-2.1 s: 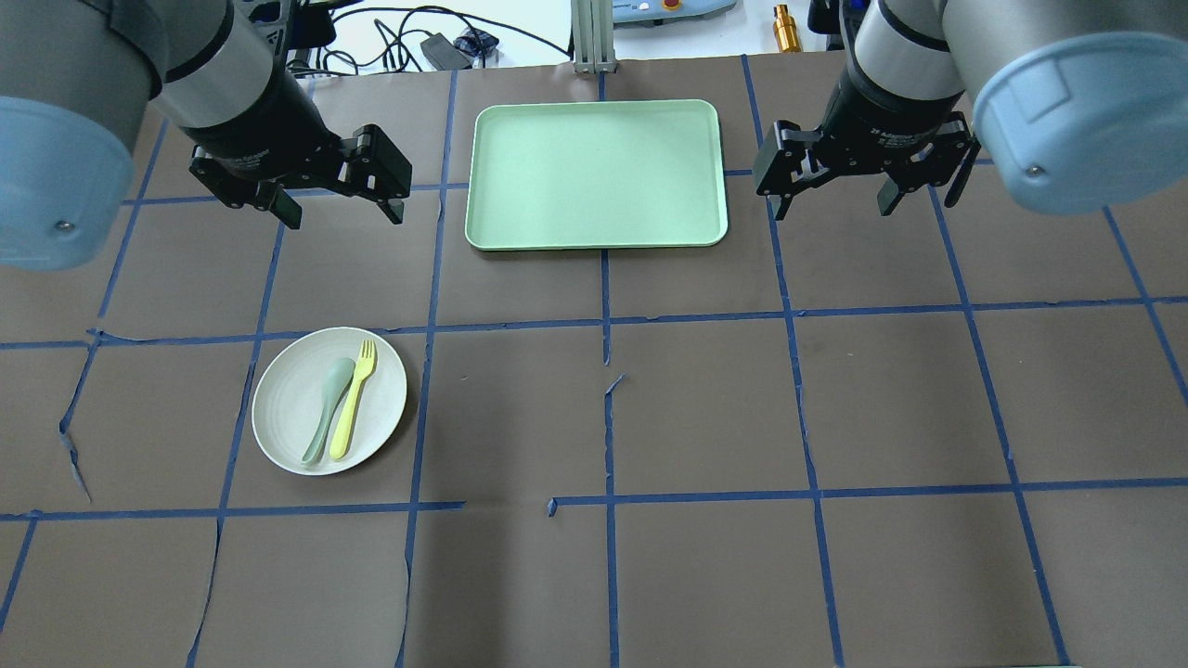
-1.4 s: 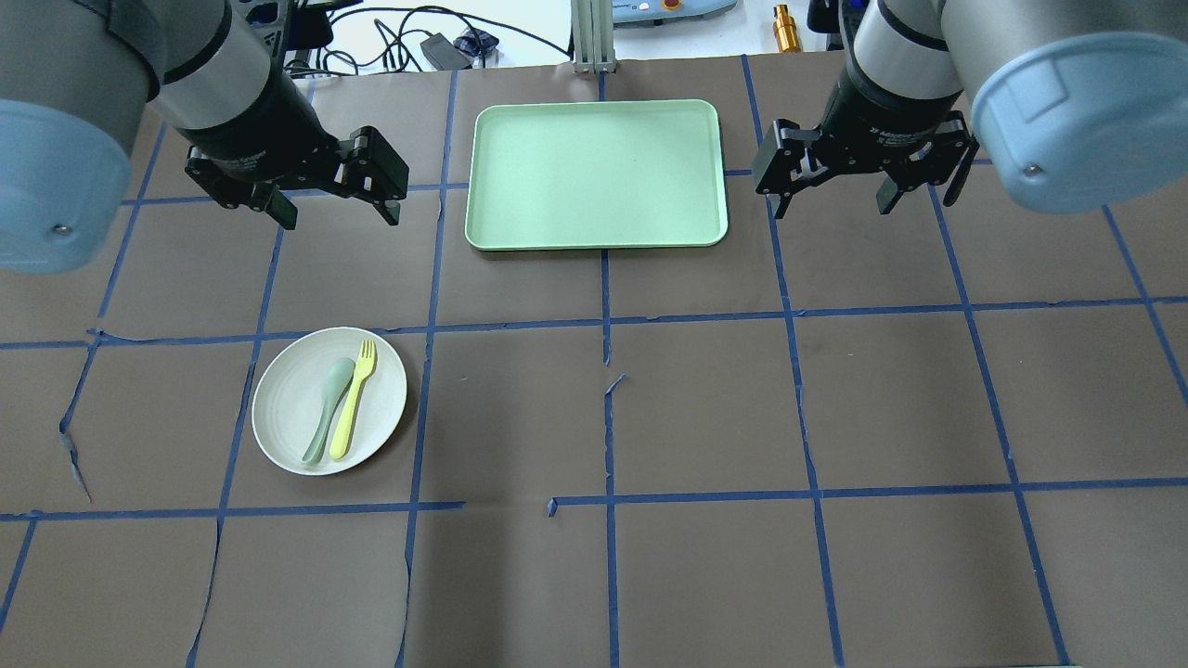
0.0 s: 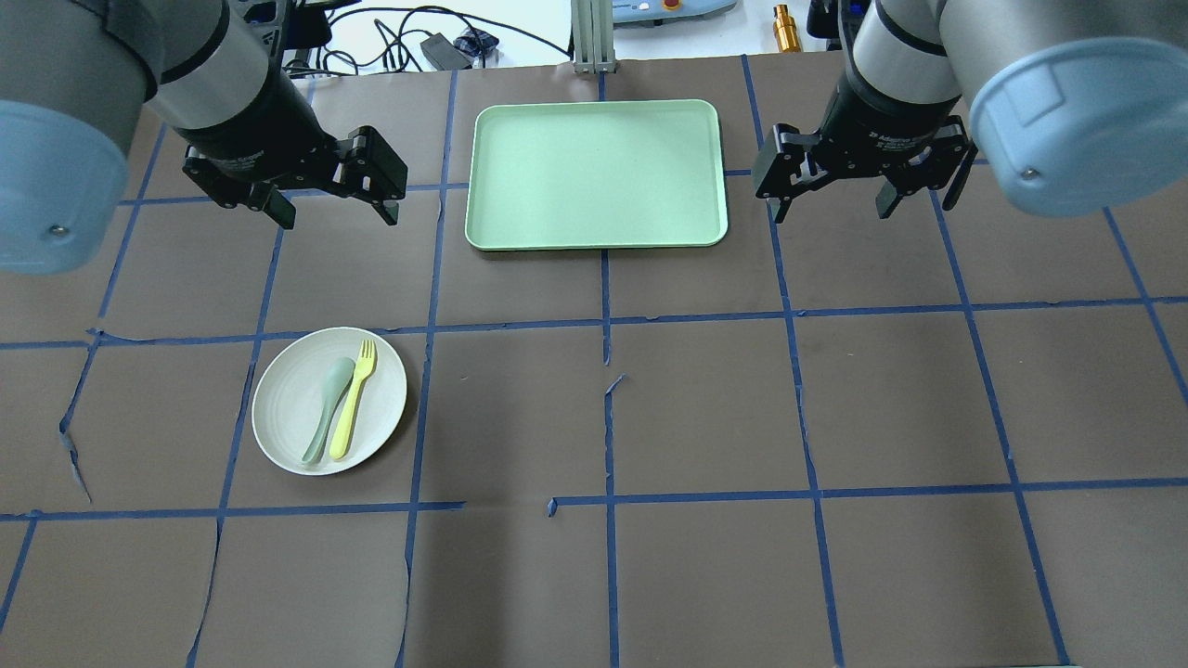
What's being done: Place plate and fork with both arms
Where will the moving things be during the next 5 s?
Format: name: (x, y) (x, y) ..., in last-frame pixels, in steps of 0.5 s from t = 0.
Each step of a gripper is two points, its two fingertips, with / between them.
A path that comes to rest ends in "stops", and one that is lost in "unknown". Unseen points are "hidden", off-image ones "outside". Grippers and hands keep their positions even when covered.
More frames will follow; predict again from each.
robot's left gripper: (296, 221)/(391, 215) (296, 221)/(391, 216) (297, 222)/(391, 216) (297, 222)/(391, 216) (293, 223)/(387, 218) (290, 222)/(385, 217) (291, 222)/(385, 218) (289, 221)/(384, 216) (288, 222)/(382, 218) (287, 222)/(382, 217) (269, 230)/(361, 224)

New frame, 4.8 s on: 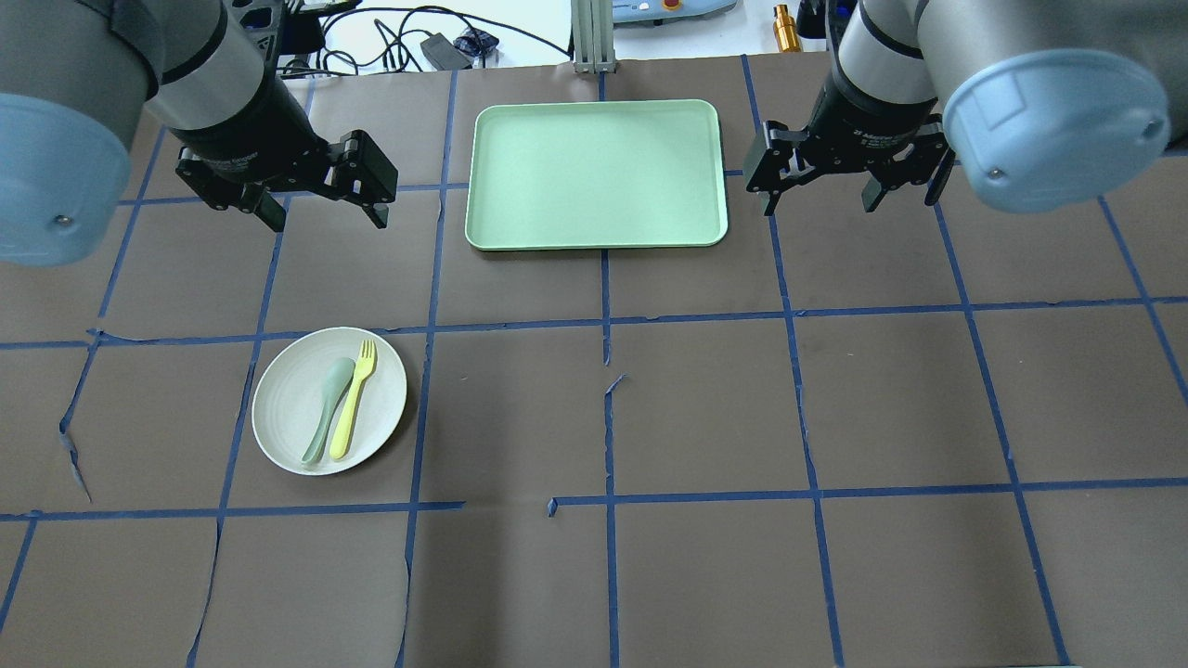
white round plate: (330, 401) (330, 401) (330, 401) (330, 401) (330, 401) (330, 401) (330, 401) (330, 401) (330, 401) (344, 381) (374, 339)
yellow plastic fork: (353, 399) (353, 399) (353, 399) (353, 399) (353, 399) (353, 399) (353, 399) (353, 399) (353, 399) (366, 380) (395, 338)
pale green spoon: (329, 406) (329, 406) (329, 406) (329, 406) (329, 406) (329, 406) (329, 406) (329, 406) (329, 406) (342, 388) (371, 347)
robot's left gripper: (285, 224)/(379, 219) (223, 249)/(308, 245) (205, 301)/(280, 307) (208, 317)/(280, 322) (223, 332)/(290, 339) (239, 363)/(304, 362) (220, 395)/(284, 387) (221, 402)/(278, 393) (248, 407)/(271, 404) (259, 408)/(263, 407) (278, 376)/(280, 375)

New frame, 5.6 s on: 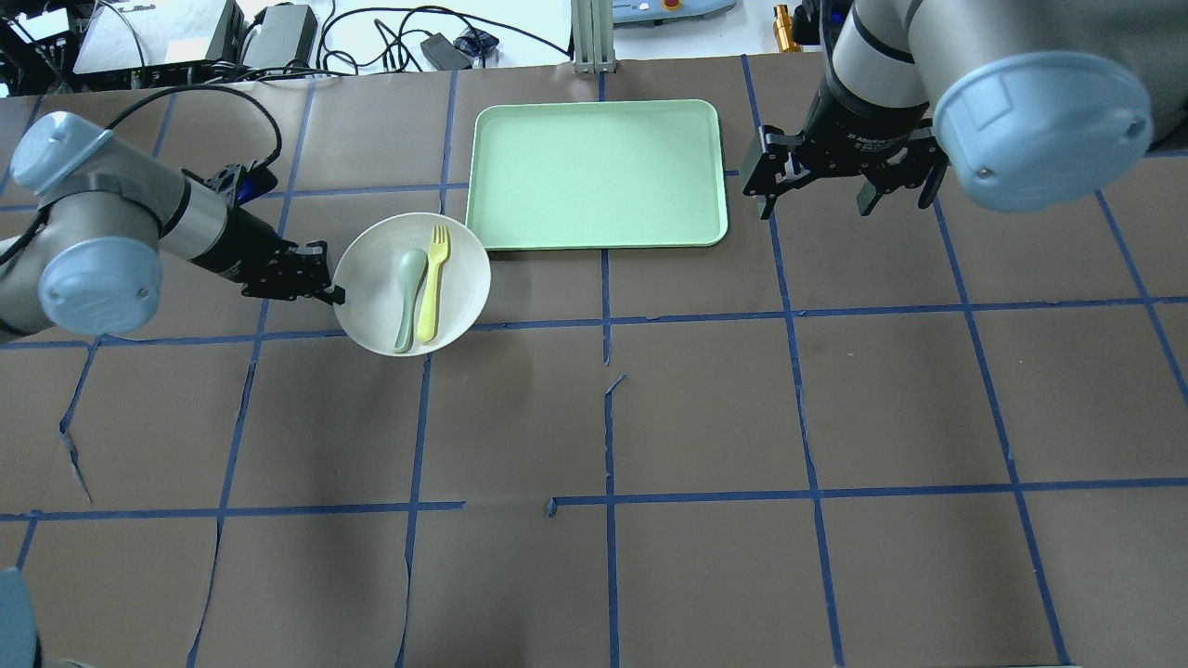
white round plate: (412, 284) (506, 201) (553, 169) (588, 159) stops
yellow plastic fork: (433, 284) (525, 202) (570, 172) (604, 162) stops
pale green spoon: (408, 295) (503, 212) (547, 180) (582, 169) stops
robot's left gripper: (356, 287)/(358, 286) (448, 196)/(450, 195) (505, 167)/(508, 166) (526, 171)/(528, 170) (501, 172)/(529, 162) (386, 201)/(452, 189) (312, 236)/(397, 225) (279, 243)/(374, 232) (276, 251)/(372, 241) (282, 261)/(376, 252) (285, 267)/(378, 258)
robot's right gripper: (769, 210)/(860, 207) (769, 209)/(860, 207) (768, 211)/(859, 208) (767, 211)/(858, 208) (767, 211)/(858, 208) (767, 211)/(858, 208) (769, 211)/(860, 208) (768, 194)/(858, 190) (745, 179)/(829, 171) (658, 131)/(726, 123) (609, 136)/(667, 136)

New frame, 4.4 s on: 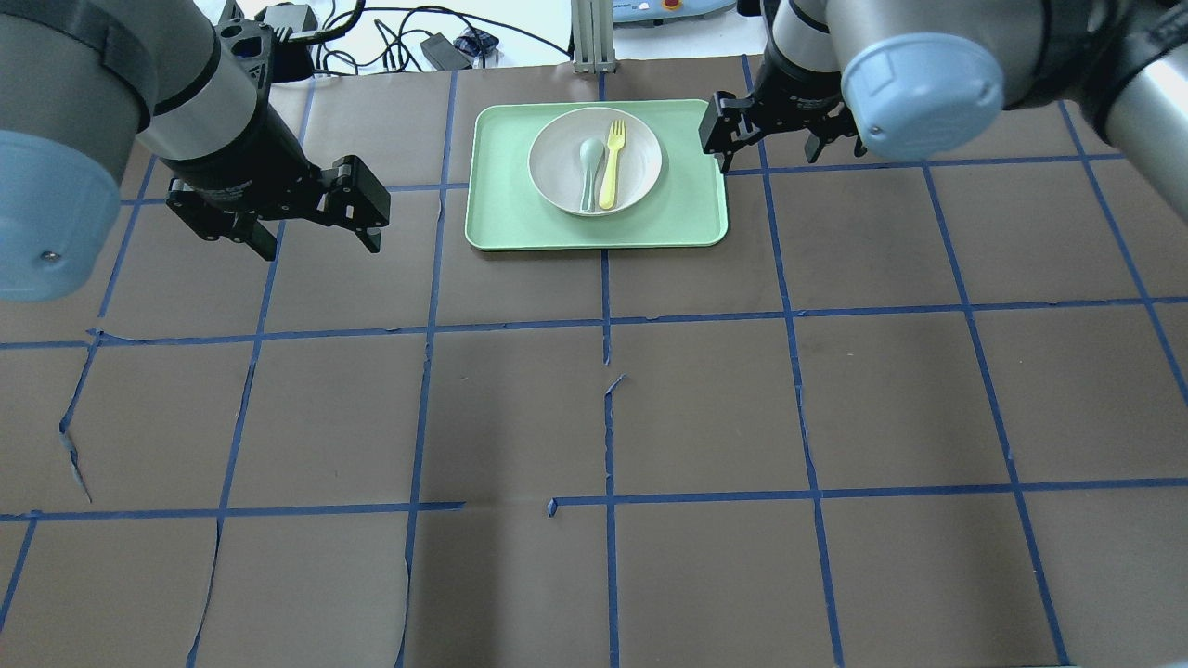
yellow plastic fork: (611, 165) (611, 165) (611, 165) (611, 165) (611, 164) (612, 164) (614, 161) (628, 148) (677, 139) (705, 156) (694, 167)
robot's right gripper: (673, 136)/(744, 127) (617, 133)/(677, 132) (596, 154)/(646, 155) (595, 171)/(639, 171) (598, 178)/(639, 178) (603, 186)/(639, 185) (611, 187)/(634, 186) (622, 171)/(636, 170) (685, 158)/(700, 156) (703, 178)/(717, 176) (689, 192)/(703, 191)

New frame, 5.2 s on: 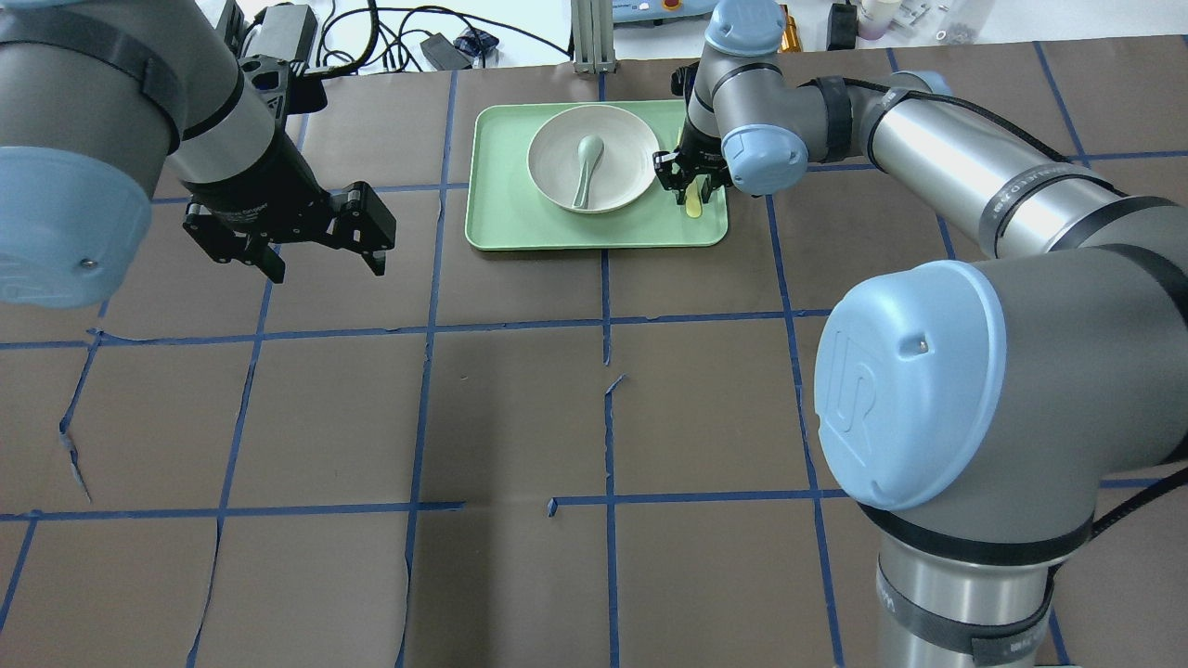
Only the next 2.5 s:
robot's right gripper: (686, 194)/(709, 193) (690, 168)/(754, 162) (782, 188)/(868, 180) (817, 229)/(918, 221) (807, 229)/(907, 222) (803, 223)/(903, 217)

